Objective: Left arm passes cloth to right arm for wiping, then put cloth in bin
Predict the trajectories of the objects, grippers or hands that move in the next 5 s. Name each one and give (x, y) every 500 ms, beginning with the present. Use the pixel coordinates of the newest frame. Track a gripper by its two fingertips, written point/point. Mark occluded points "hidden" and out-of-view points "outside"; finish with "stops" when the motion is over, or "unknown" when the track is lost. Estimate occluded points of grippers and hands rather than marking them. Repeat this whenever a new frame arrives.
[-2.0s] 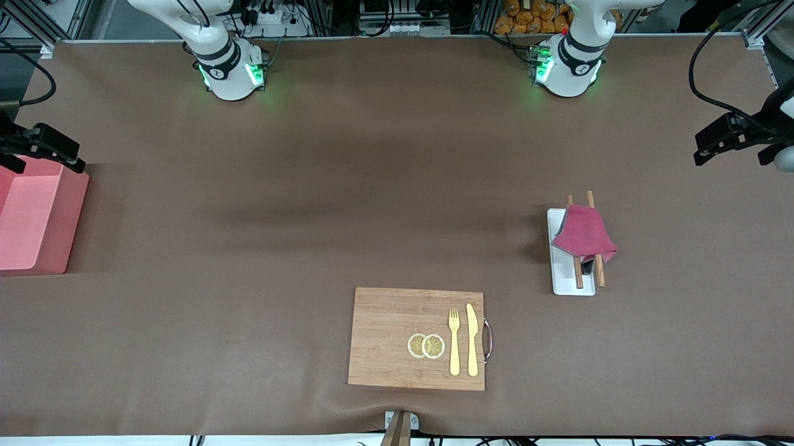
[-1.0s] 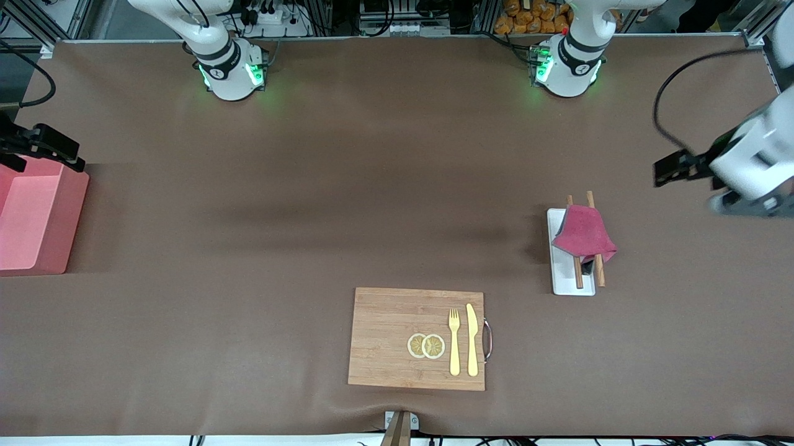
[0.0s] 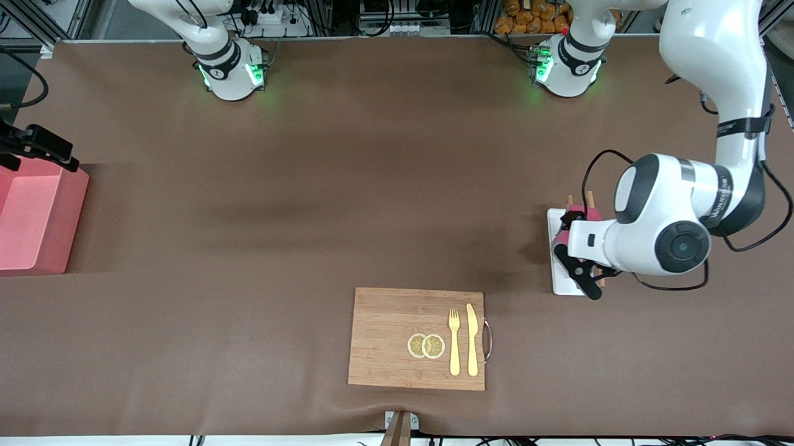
magenta cloth: (584, 233) (584, 233) (584, 233) (585, 231) (590, 225) (600, 216) (611, 207) (522, 198) (428, 189) (358, 187) (306, 192)
robot's left gripper: (566, 228)/(590, 259) (566, 223)/(583, 255) (568, 224)/(585, 255) (568, 226)/(586, 256) (574, 235)/(582, 246) (579, 242)/(580, 243) (608, 214)/(609, 215) (533, 192)/(535, 192) (422, 186)/(424, 187) (346, 183)/(348, 184) (288, 185)/(289, 186)
robot's right gripper: (20, 166)/(74, 167) (27, 176)/(78, 178) (33, 200)/(84, 199) (39, 204)/(89, 202) (39, 204)/(89, 202) (38, 204)/(88, 202) (45, 197)/(93, 200) (84, 176)/(113, 194) (161, 151)/(183, 187) (211, 161)/(225, 204) (263, 162)/(273, 207)

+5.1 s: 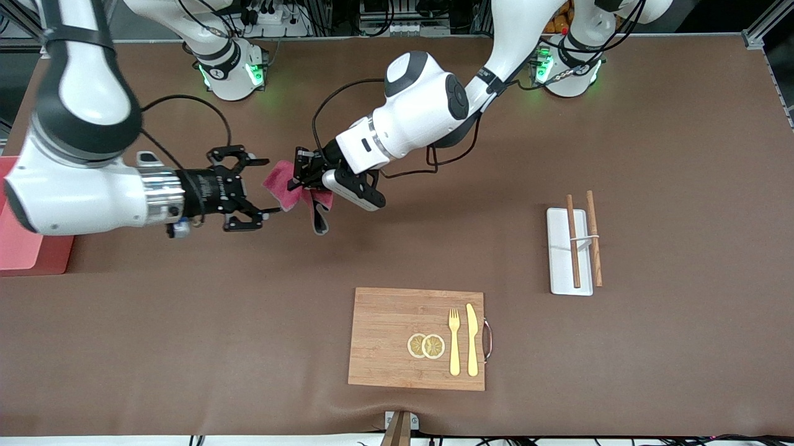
magenta cloth: (300, 192) (306, 196) (305, 195) (302, 197) (317, 220) (301, 234) (200, 245) (111, 244) (147, 241) (223, 241) (281, 238)
robot's left gripper: (288, 186)/(289, 187) (290, 192)/(292, 193) (290, 192)/(291, 193) (296, 201)/(321, 213) (402, 242)/(435, 250) (560, 243)/(598, 244) (640, 194)/(688, 194) (654, 158)/(705, 163) (659, 148)/(712, 157) (672, 138)/(726, 145) (683, 136)/(739, 143)
robot's right gripper: (269, 163)/(279, 207) (282, 161)/(293, 203) (298, 169)/(303, 181) (292, 175)/(293, 177) (309, 210)/(311, 212) (296, 225)/(298, 226) (180, 243)/(182, 243) (82, 247)/(85, 246) (127, 245)/(129, 245) (204, 245)/(206, 245) (274, 236)/(276, 237)

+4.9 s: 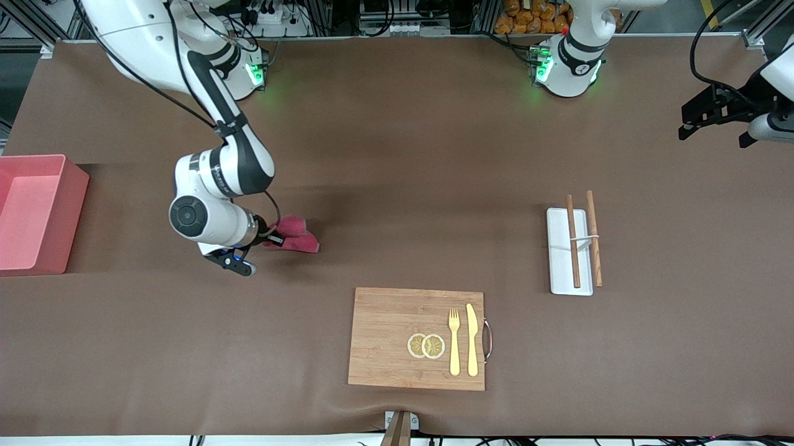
magenta cloth: (293, 237) (221, 241) (77, 218) (57, 222) (36, 225) (25, 227) stops
robot's right gripper: (272, 235)/(274, 236) (204, 243)/(207, 243) (51, 220)/(54, 219) outside outside/(18, 222) outside/(1, 208) outside/(22, 203) (70, 192)/(114, 197) (78, 179)/(121, 186) (71, 183)/(114, 189) (47, 188)/(93, 194)

